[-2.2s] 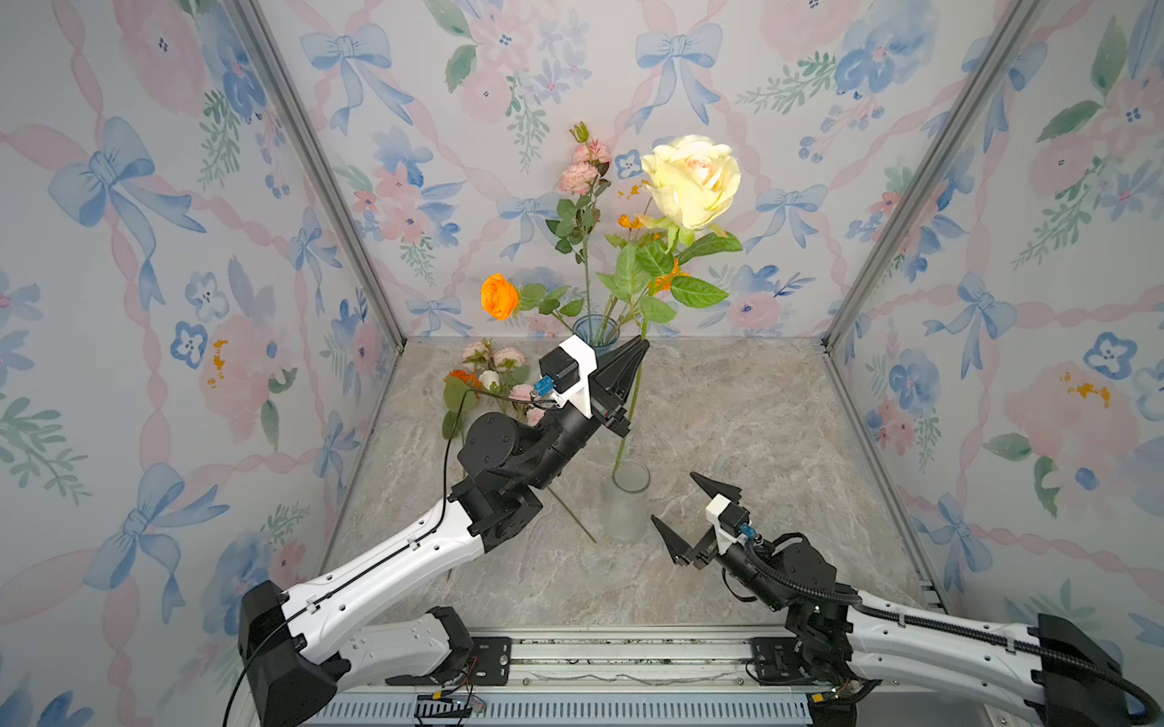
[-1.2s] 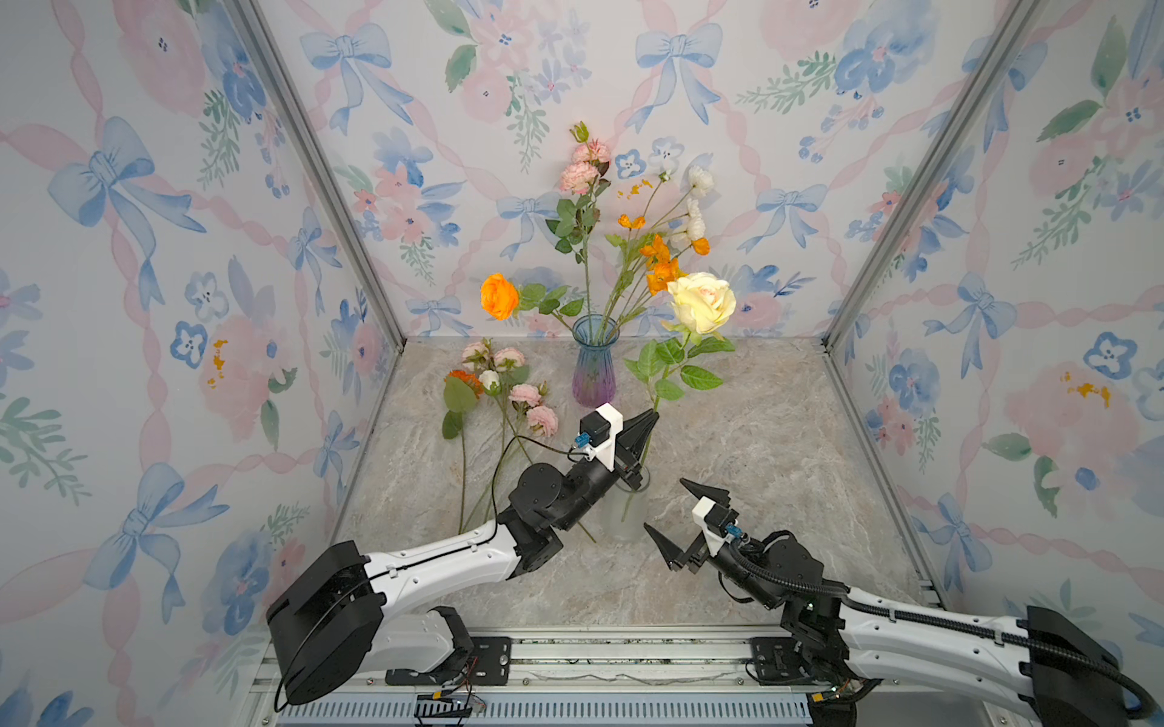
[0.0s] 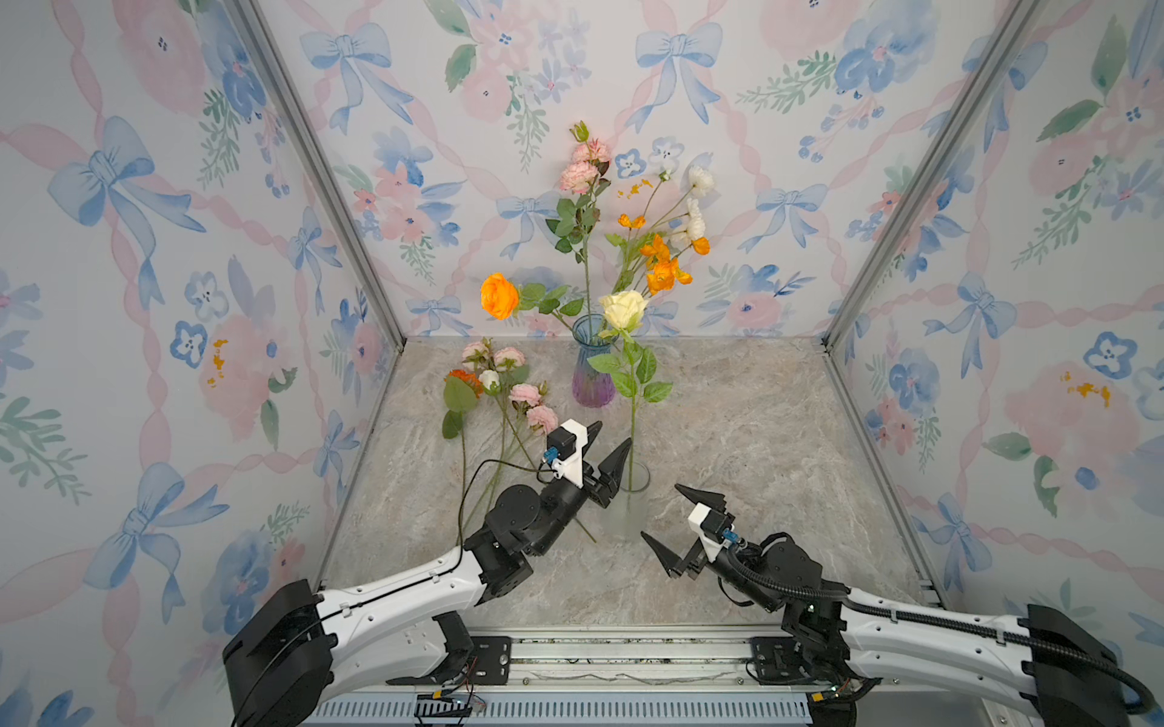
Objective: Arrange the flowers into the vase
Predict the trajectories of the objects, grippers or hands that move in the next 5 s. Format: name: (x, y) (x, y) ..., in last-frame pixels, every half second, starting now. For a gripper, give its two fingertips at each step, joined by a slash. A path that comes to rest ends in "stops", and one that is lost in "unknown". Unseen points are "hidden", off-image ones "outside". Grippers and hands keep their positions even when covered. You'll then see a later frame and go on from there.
white rose: (527, 453) (527, 453) (527, 453) (527, 453) (527, 453) (524, 446) (520, 439) (505, 435) (518, 369) (564, 333) (590, 363)
robot's left gripper: (601, 423)/(629, 439) (507, 434)/(519, 429) (517, 437)/(524, 432) (511, 428)/(519, 422) (508, 429)/(516, 423) (509, 428)/(516, 423) (510, 423)/(511, 422) (487, 409)/(488, 409) (521, 358)/(522, 358) (562, 311)/(564, 312) (599, 368)/(601, 369)
robot's right gripper: (642, 534)/(675, 488) (616, 572)/(641, 517) (595, 586)/(618, 528) (592, 580)/(617, 525) (593, 574)/(619, 520) (594, 571)/(620, 518) (594, 570)/(620, 516) (605, 555)/(635, 503) (634, 526)/(669, 482) stops

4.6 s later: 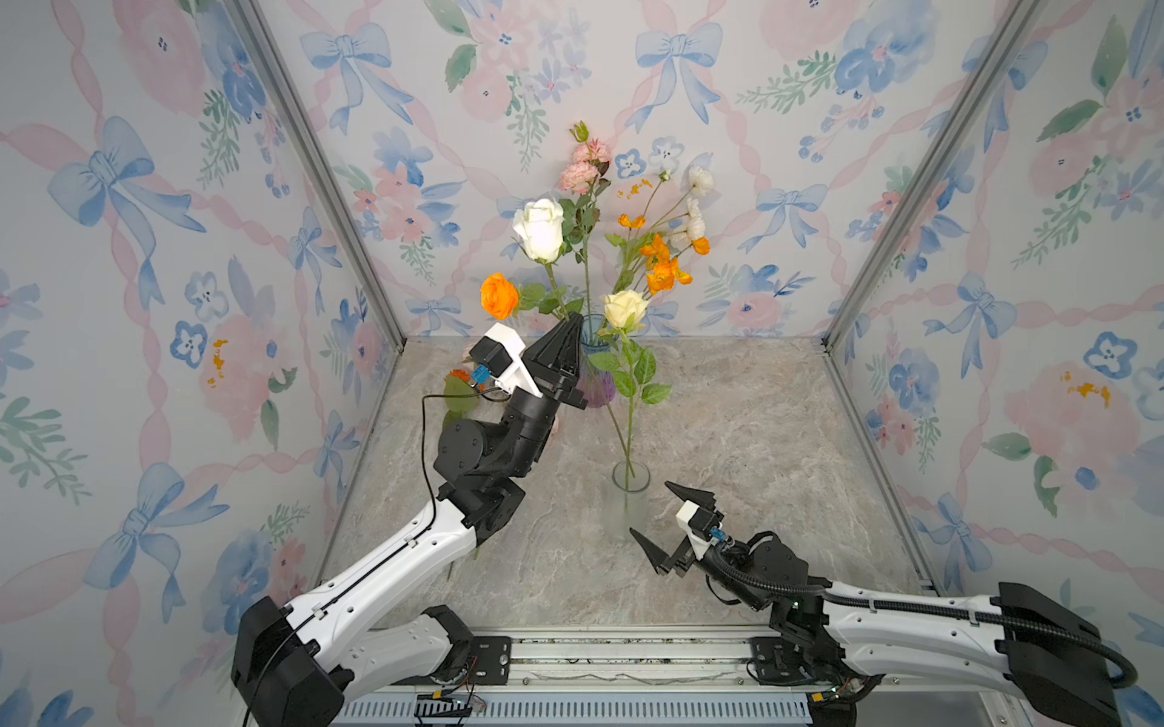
pale yellow rose with leaves: (629, 391) (638, 391) (648, 391) stops
white rose: (575, 327) (594, 372) (603, 414) (581, 432) stops
long peach-pink flower spray: (497, 429) (497, 429) (497, 429) (497, 429) (497, 429) (497, 429) (497, 429) (497, 429) (495, 430) (489, 432) (467, 423)
robot's left gripper: (576, 315)/(578, 316) (601, 383)/(602, 384) (615, 410)/(617, 411) (599, 417)/(625, 429) (593, 423)/(636, 446) (542, 431)/(587, 446) (482, 456)/(512, 447) (494, 429)/(510, 424) (496, 431)/(510, 427) (505, 433)/(507, 433) (486, 419)/(488, 419)
robot's right gripper: (631, 528)/(666, 484) (630, 531)/(663, 486) (629, 532)/(662, 487) (628, 534)/(661, 488) (629, 536)/(661, 489) (622, 557)/(651, 504) (604, 589)/(627, 530) (584, 590)/(608, 533) (583, 583)/(608, 527) (585, 578)/(610, 523) (586, 574)/(612, 519)

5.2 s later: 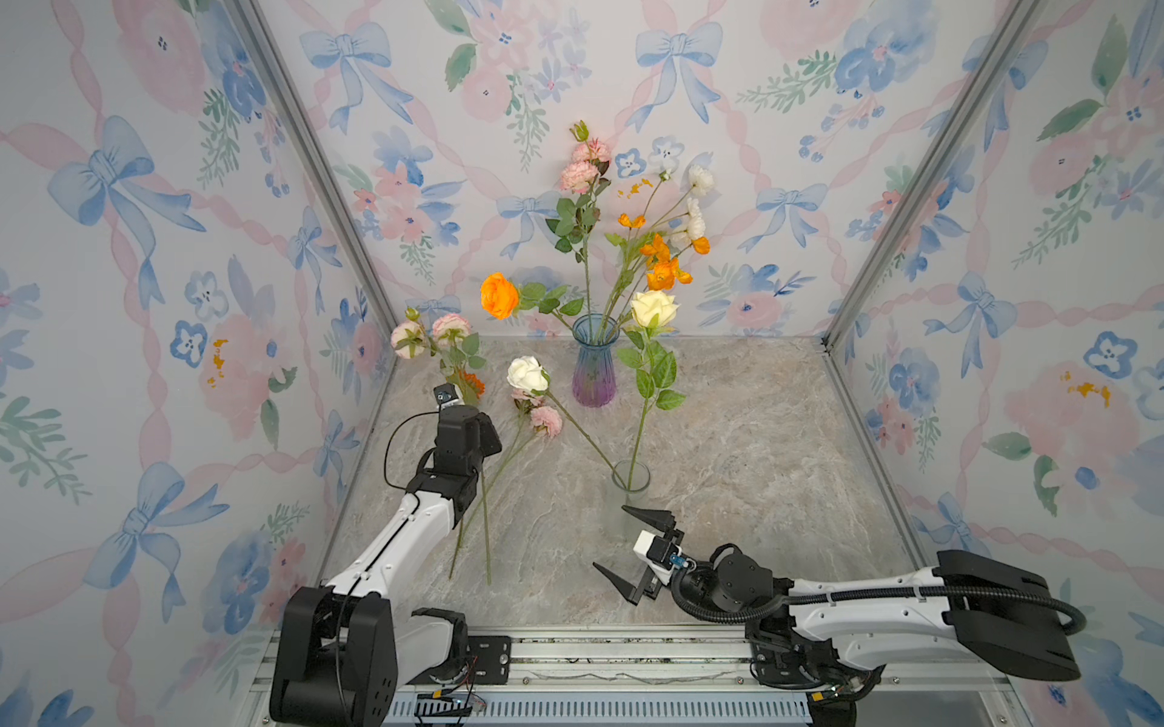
long peach-pink flower spray: (455, 418) (420, 378) (493, 245) (572, 245) (651, 245) (729, 245) (735, 296) (741, 348) (745, 390) (748, 423) (749, 422)
robot's left gripper: (474, 423)/(475, 423) (452, 407)/(453, 406) (526, 366)/(527, 367) (669, 392)/(670, 394) (705, 373)/(707, 375) (714, 355)/(716, 356) (721, 381)/(722, 383) (699, 422)/(700, 423) (677, 440)/(687, 451) (655, 445)/(671, 461) (592, 424)/(616, 439)
robot's right gripper: (595, 563)/(623, 509) (612, 555)/(642, 502) (636, 536)/(670, 488) (654, 519)/(691, 477) (652, 523)/(688, 480) (650, 525)/(685, 482) stops

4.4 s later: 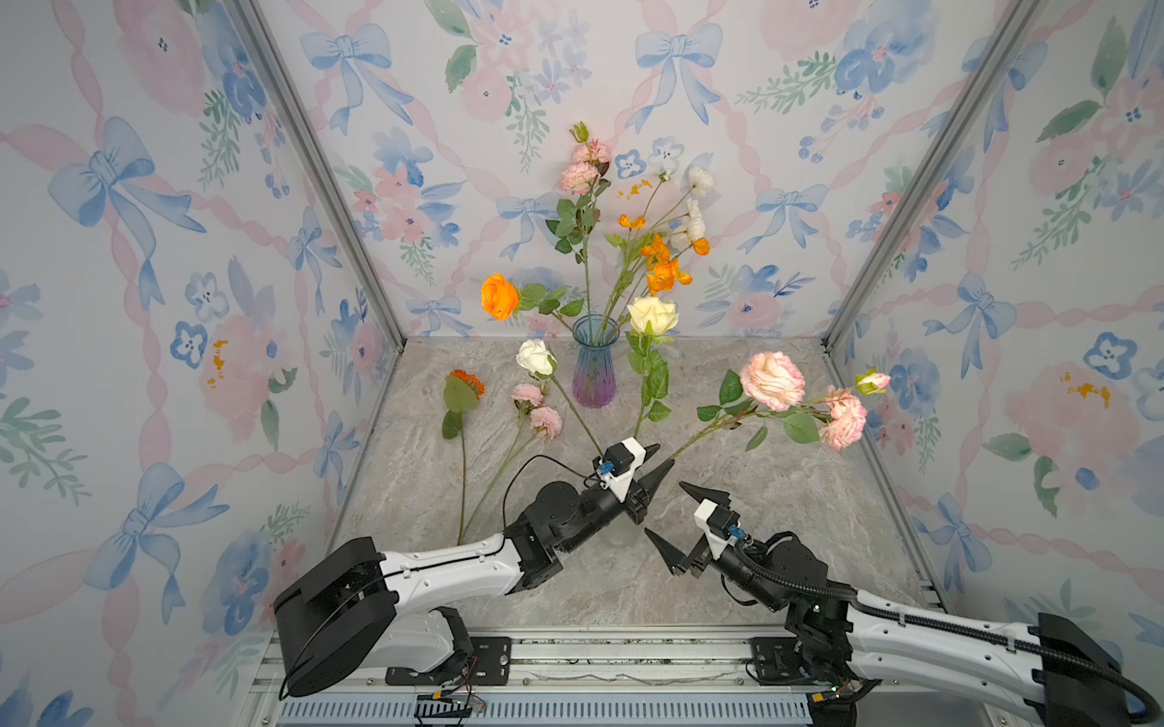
short pink flower spray: (516, 447) (516, 447) (516, 447) (516, 447) (508, 450) (503, 451) (498, 438) (463, 388) (502, 327) (565, 351) (628, 374)
robot's left gripper: (659, 446)/(673, 461) (620, 433)/(645, 455) (478, 443)/(499, 438) (494, 458)/(509, 457) (493, 466)/(510, 466) (504, 464)/(506, 464) (502, 455)/(503, 455) (461, 431)/(463, 431) (521, 392)/(522, 393) (609, 383)/(611, 384) (644, 408)/(646, 410)
robot's right gripper: (646, 528)/(680, 484) (646, 529)/(679, 485) (637, 544)/(667, 497) (627, 555)/(654, 505) (627, 554)/(654, 504) (627, 554)/(654, 504) (626, 554)/(653, 504) (629, 546)/(657, 498) stops

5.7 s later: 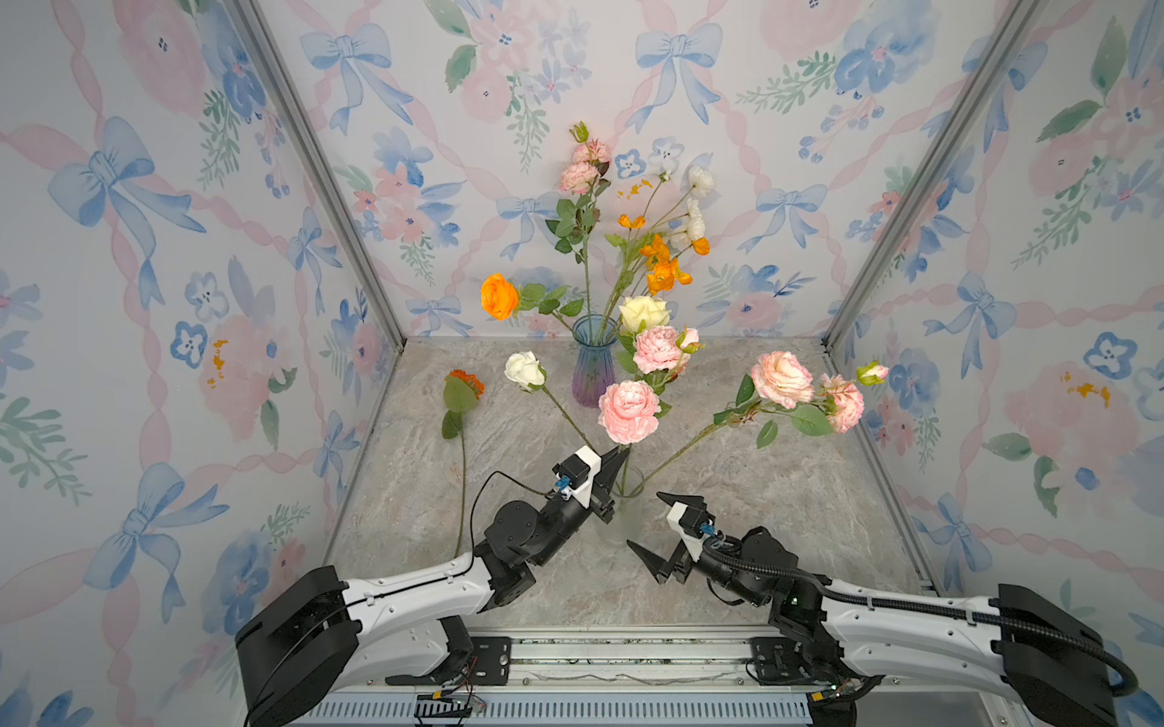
short pink flower spray: (638, 409) (617, 438) stops
robot's left gripper: (626, 448)/(627, 449) (613, 455)/(621, 461) (590, 455)/(614, 473) (516, 452)/(541, 455) (454, 458)/(474, 451) (459, 461)/(477, 455) (466, 464)/(483, 459) (469, 462)/(485, 457) (451, 450)/(468, 444) (459, 465)/(468, 462) (472, 455)/(474, 454)

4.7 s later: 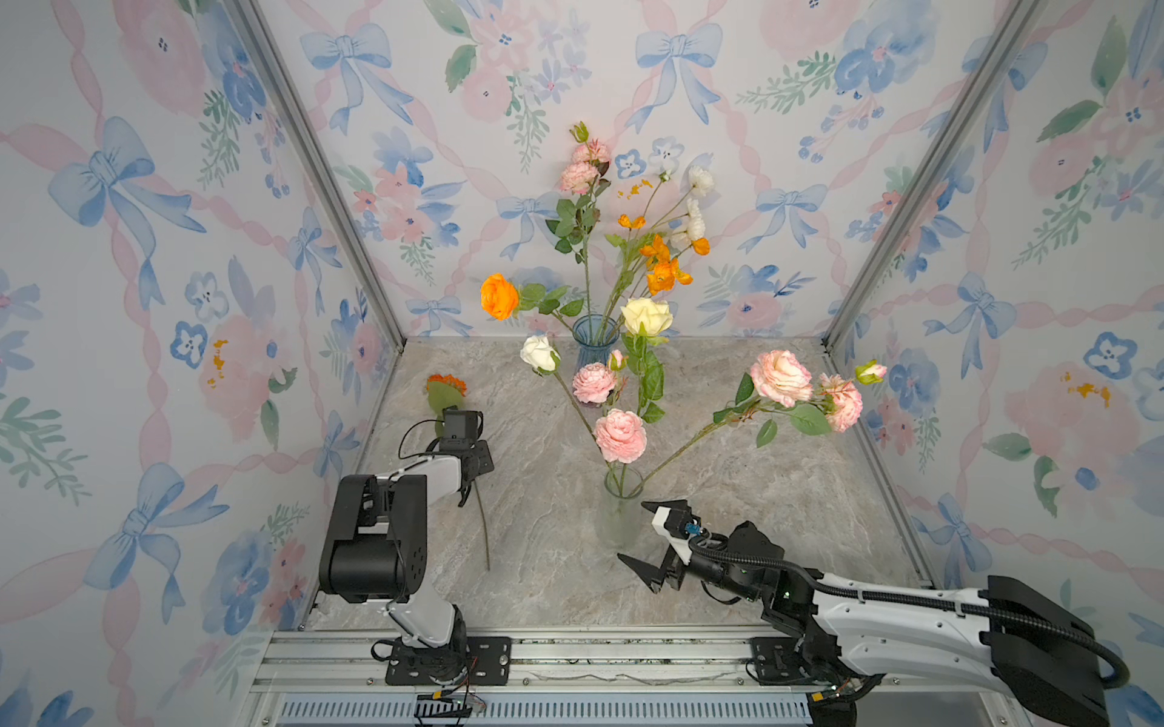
orange sunflower: (460, 451) (458, 414) (453, 372) (549, 339) (662, 346) (655, 379) (624, 403) (612, 420) (593, 468) (611, 511) (650, 526)
robot's left gripper: (468, 461)/(471, 460) (474, 446)/(475, 445) (472, 399)/(474, 399) (575, 393)/(576, 394) (670, 399)/(672, 401) (657, 434)/(658, 436) (637, 441)/(639, 442) (624, 465)/(626, 467) (616, 467)/(622, 472) (599, 460)/(641, 498) (561, 479)/(601, 515)

